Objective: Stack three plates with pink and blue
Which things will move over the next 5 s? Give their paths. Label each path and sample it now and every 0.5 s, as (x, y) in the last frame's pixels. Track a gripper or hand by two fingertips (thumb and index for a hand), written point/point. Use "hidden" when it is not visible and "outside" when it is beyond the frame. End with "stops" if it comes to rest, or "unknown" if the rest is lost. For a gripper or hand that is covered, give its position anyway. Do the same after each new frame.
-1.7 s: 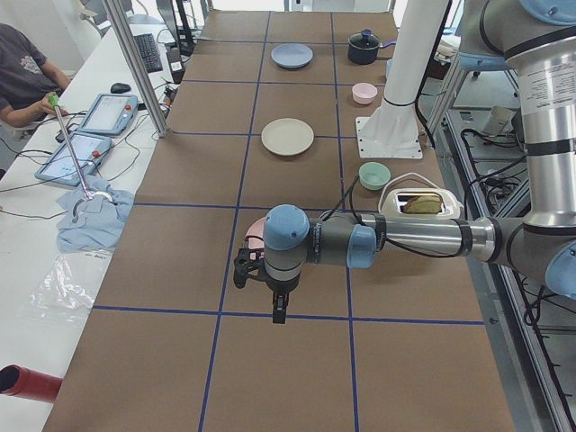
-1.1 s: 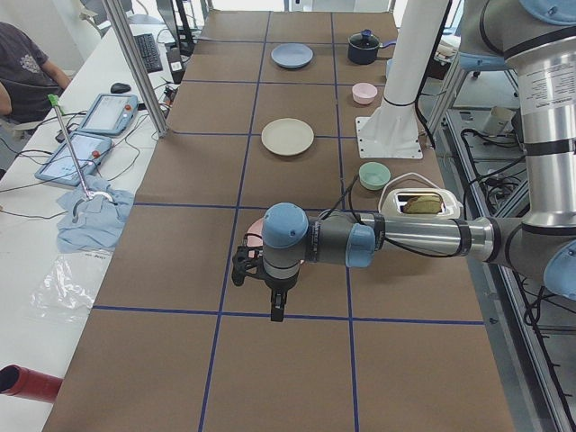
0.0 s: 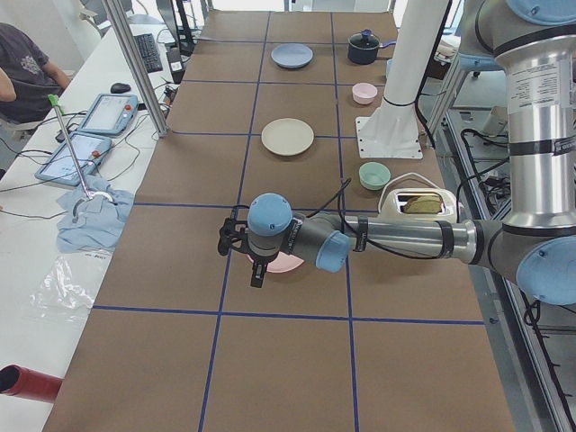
pink plate: (276, 243) (276, 243) (276, 243) (280, 234) (284, 225) (284, 212) (268, 183) (261, 162) (261, 152) (264, 143) (271, 138)
human hand on the left: outside outside outside outside outside outside outside (11, 46)/(10, 42) (27, 57)/(30, 56) (41, 65)/(47, 67) (46, 67)/(53, 69)
robot's left gripper: (257, 279)/(265, 249) (262, 284)/(264, 256) (275, 281)/(275, 256) (281, 276)/(281, 260) (283, 265)/(283, 264) (284, 244)/(284, 243) (267, 212)/(267, 211) (267, 187)/(267, 186) (267, 176)/(267, 175) (269, 166)/(269, 166) (278, 159)/(277, 158)
robot's right gripper: (293, 1)/outside (293, 1)/outside (292, 1)/outside (292, 1)/outside (292, 1)/outside (289, 9)/(289, 3) (286, 27)/(285, 20) (289, 41)/(288, 34) (292, 44)/(291, 38) (291, 43)/(291, 43) (289, 40)/(289, 39)

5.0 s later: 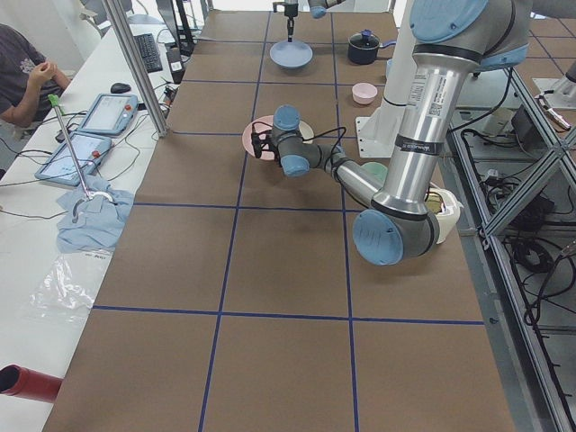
pink plate: (271, 138) (278, 137) (285, 136) stops
blue plate: (291, 53) (285, 48) (279, 42) (269, 51) (264, 67) (271, 89) (279, 111) (285, 129) (286, 131) stops
human hand on the left: (46, 65)/(53, 67) (45, 87)/(50, 91) (44, 110)/(48, 116) (44, 116)/(47, 122) (44, 116)/(47, 122) (44, 116)/(47, 122) (44, 115)/(47, 122) (44, 115)/(47, 121) (44, 115)/(47, 121) (44, 115)/(47, 121) (41, 114)/(42, 123)
human hand on the right: (39, 67)/(32, 75) outside outside outside outside outside outside outside outside (49, 104)/(48, 112) (34, 108)/(33, 119)
robot's left gripper: (276, 160)/(276, 159) (288, 149)/(287, 149) (290, 150)/(288, 145) (289, 158)/(286, 138) (278, 167)/(278, 147) (254, 191)/(260, 171) (246, 205)/(254, 184) (246, 206)/(253, 186) (246, 207)/(253, 186) (246, 207)/(253, 187) (232, 219)/(243, 198)
robot's right gripper: (290, 40)/(290, 40) (285, 33)/(285, 33) (281, 32)/(281, 32) (270, 35)/(270, 35) (265, 61)/(265, 61) (270, 87)/(270, 87) (280, 104)/(280, 104) (288, 111)/(288, 110) (288, 112)/(288, 112) (286, 111)/(287, 109) (271, 85)/(274, 77)

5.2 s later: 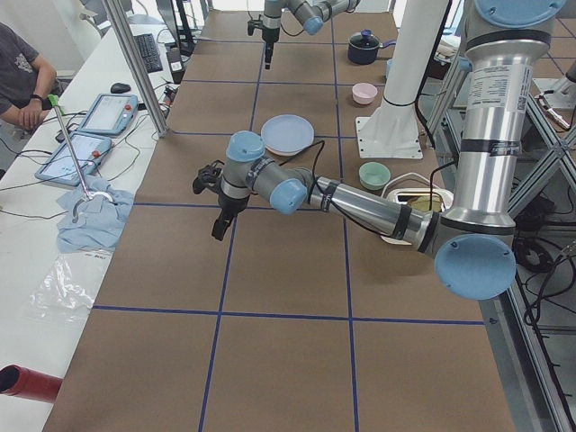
robot's left gripper: (219, 239)/(233, 217) (197, 303)/(219, 278) (211, 335)/(232, 307) (227, 330)/(244, 299) (246, 319)/(258, 287) (248, 320)/(260, 288) (248, 320)/(260, 288) (248, 320)/(260, 288) (250, 317)/(260, 284) stops
robot's right gripper: (268, 68)/(269, 58) (273, 36)/(271, 27) (282, 26)/(280, 18) (285, 19)/(285, 11) (287, 11)/(289, 4) (290, 5)/outside (291, 1)/outside stops

